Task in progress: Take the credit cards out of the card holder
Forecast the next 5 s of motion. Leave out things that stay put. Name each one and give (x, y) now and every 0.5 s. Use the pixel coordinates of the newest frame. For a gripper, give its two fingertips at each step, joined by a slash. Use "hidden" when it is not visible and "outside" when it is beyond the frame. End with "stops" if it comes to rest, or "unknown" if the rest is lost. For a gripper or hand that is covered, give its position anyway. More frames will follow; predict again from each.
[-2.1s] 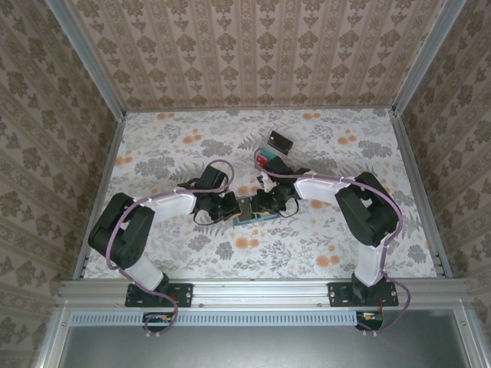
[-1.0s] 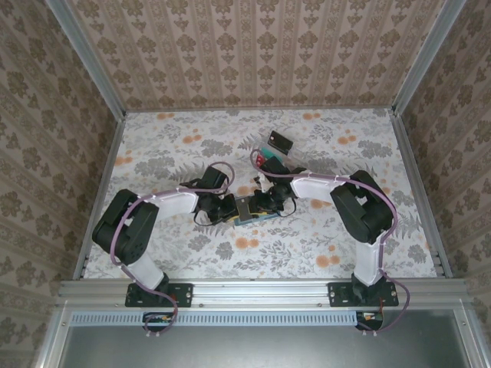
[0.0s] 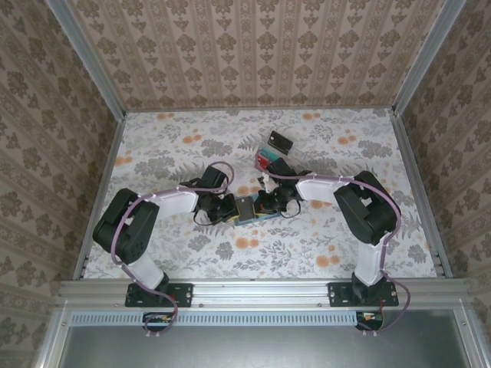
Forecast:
black credit card: (245, 209) (245, 209) (244, 209) (244, 209) (245, 208) (247, 207) (249, 206) (249, 206) (249, 206) (250, 204) (254, 198)
robot's right gripper: (255, 213)/(256, 213) (260, 209)/(262, 210) (251, 214)/(257, 214) (252, 217)/(257, 218) (252, 216)/(255, 216) (258, 213)/(258, 213) (260, 211)/(261, 212) (259, 212)/(260, 212) (257, 211)/(260, 212) (259, 210)/(259, 210) (264, 201)/(264, 201)

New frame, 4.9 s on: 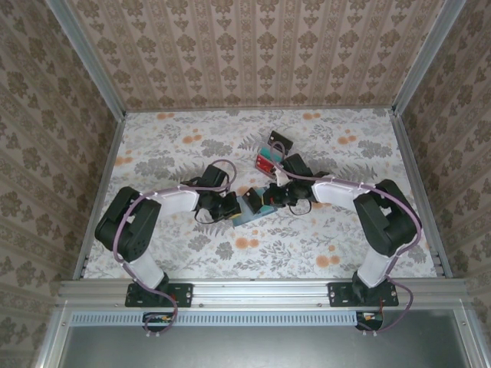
black credit card: (253, 200) (255, 188) (253, 177) (251, 166) (249, 157) (249, 157) (262, 149) (276, 141) stops
robot's left gripper: (239, 214)/(239, 214) (233, 209)/(240, 205) (229, 189)/(243, 176) (243, 167)/(247, 162) (246, 156)/(246, 156) (246, 156)/(246, 156) (220, 181)/(232, 167) (204, 199)/(222, 183) (206, 201)/(224, 185) (207, 201)/(224, 185) (212, 204)/(230, 189)
robot's right gripper: (263, 203)/(264, 203) (265, 192)/(266, 192) (263, 181)/(263, 181) (262, 166)/(262, 166) (260, 163)/(262, 168) (256, 164)/(257, 165) (265, 151)/(265, 151) (283, 142)/(283, 141) (288, 140)/(288, 139) (284, 144)/(289, 139) (284, 136)/(294, 131)

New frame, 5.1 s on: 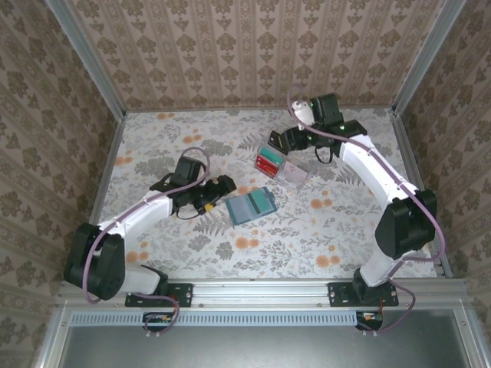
teal credit card: (259, 202) (260, 202) (260, 202) (260, 202) (258, 202) (256, 202) (251, 203) (247, 188) (243, 174) (241, 165) (245, 166)
robot's left gripper: (215, 204)/(233, 190) (242, 207)/(249, 201) (248, 200)/(252, 195) (246, 204)/(250, 200) (246, 202)/(248, 200) (248, 200)/(248, 199) (241, 202)/(241, 202) (223, 198)/(223, 198) (224, 177)/(224, 177) (229, 163)/(229, 163) (220, 173)/(228, 163)
robot's right gripper: (282, 141)/(293, 136) (268, 199)/(277, 198) (262, 201)/(268, 201) (261, 200)/(266, 200) (260, 201)/(264, 201) (261, 201)/(264, 201) (261, 201)/(264, 201) (254, 195)/(263, 195) (245, 169)/(253, 176) (245, 164)/(247, 167) (252, 167)/(253, 168)

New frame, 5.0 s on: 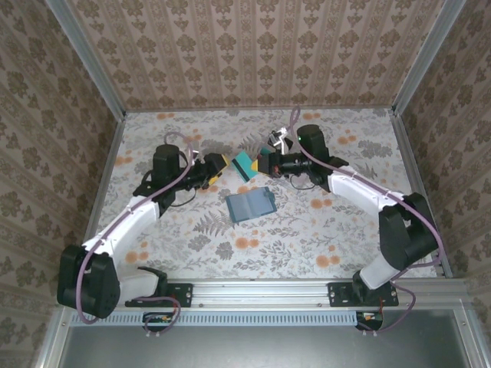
teal credit card: (245, 166) (254, 159) (264, 152) (269, 155) stops
robot's left gripper: (221, 173)/(228, 163) (200, 187)/(218, 172) (197, 191)/(216, 177) (197, 191)/(216, 177) (197, 192)/(216, 178) (199, 194)/(219, 180) (224, 204)/(237, 196) (227, 208)/(238, 201) (227, 210)/(236, 205) (231, 208)/(236, 205) (213, 197)/(228, 189)
robot's right gripper: (252, 167)/(252, 168) (277, 154)/(277, 153) (271, 147)/(271, 147) (274, 154)/(274, 154) (274, 156)/(276, 153) (273, 153)/(282, 145) (267, 184)/(281, 181) (268, 202)/(281, 202) (266, 208)/(274, 208) (261, 211)/(270, 212) (267, 189)/(284, 190)

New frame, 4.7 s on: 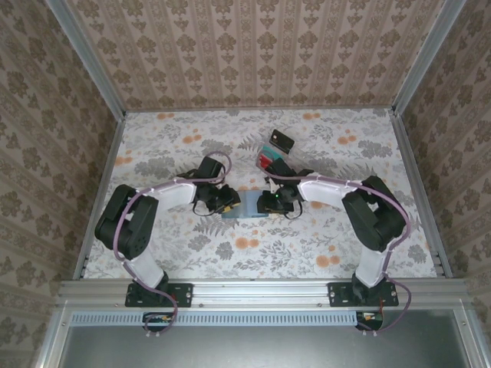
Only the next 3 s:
robot's left gripper: (231, 207)/(237, 204) (186, 187)/(206, 175) (138, 181)/(165, 170) (130, 189)/(157, 183) (141, 179)/(168, 177) (149, 177)/(175, 177) (144, 175)/(171, 174)
robot's right gripper: (260, 211)/(270, 212) (294, 167)/(316, 171) (343, 148)/(372, 157) (346, 170)/(374, 176) (337, 168)/(365, 172) stops

